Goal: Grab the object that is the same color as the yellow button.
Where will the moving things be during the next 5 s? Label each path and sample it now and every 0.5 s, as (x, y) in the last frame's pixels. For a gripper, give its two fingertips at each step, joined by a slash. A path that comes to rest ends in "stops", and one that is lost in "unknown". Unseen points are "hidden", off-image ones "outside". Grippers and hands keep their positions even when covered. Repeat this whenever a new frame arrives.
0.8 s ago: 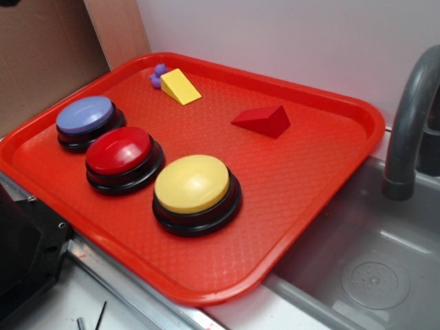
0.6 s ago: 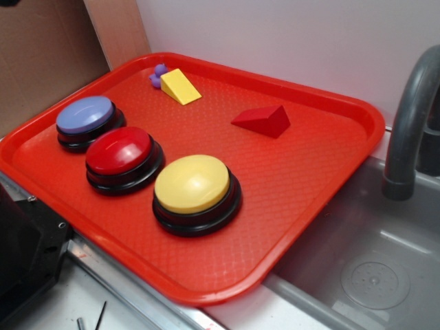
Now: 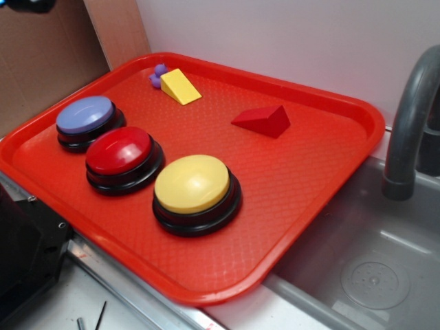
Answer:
yellow wedge block: (180, 86) (180, 86) (180, 86) (180, 86) (180, 86) (181, 86) (182, 85) (181, 84) (181, 82) (185, 59) (187, 45)
robot's right gripper: (4, 4)/(43, 6) (67, 34)/(120, 23) (120, 52)/(175, 36) (156, 71)/(203, 50) (170, 80)/(212, 60) (164, 92)/(202, 76) (165, 94)/(202, 81) (169, 91)/(194, 81) (167, 89)/(194, 79) (166, 57)/(199, 48) (174, 42)/(209, 40)

